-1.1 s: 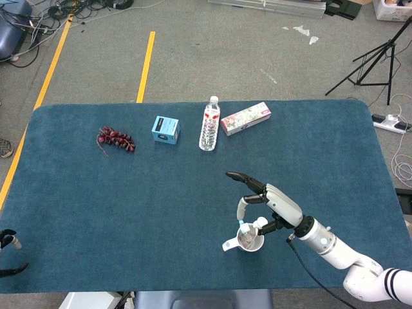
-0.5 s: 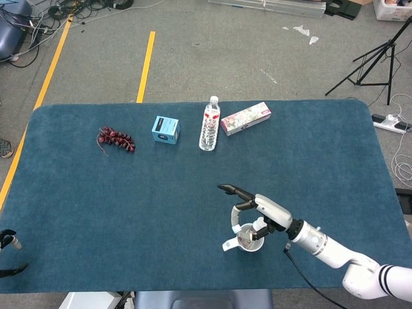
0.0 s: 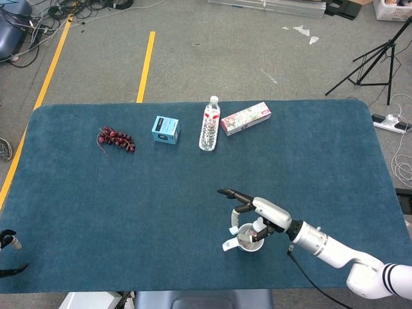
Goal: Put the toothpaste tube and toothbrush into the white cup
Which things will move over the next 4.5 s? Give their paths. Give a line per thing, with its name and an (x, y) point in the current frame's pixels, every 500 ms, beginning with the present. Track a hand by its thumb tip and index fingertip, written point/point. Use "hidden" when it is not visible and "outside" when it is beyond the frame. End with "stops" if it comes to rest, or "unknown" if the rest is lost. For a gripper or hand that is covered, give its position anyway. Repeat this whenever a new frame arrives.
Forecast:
light blue toothbrush: (238, 238) (240, 239) (242, 241) (243, 242) (242, 240) (241, 234) (242, 230) stops
left robot hand: (28, 264)/(19, 248) (28, 264)/(19, 248) (28, 264)/(19, 248) (28, 264)/(19, 248) (28, 264)/(19, 248) (28, 264)/(19, 248) (30, 262)/(21, 246) (40, 254)/(32, 238) (48, 246)/(41, 230) (48, 243)/(39, 227)
right robot hand: (239, 236)/(236, 231) (242, 239)/(239, 233) (245, 241)/(242, 235) (246, 243)/(242, 236) (247, 242)/(242, 235) (251, 240)/(245, 231) (262, 233)/(254, 221) (289, 220)/(283, 205) (317, 215)/(315, 198) (326, 215)/(326, 198)

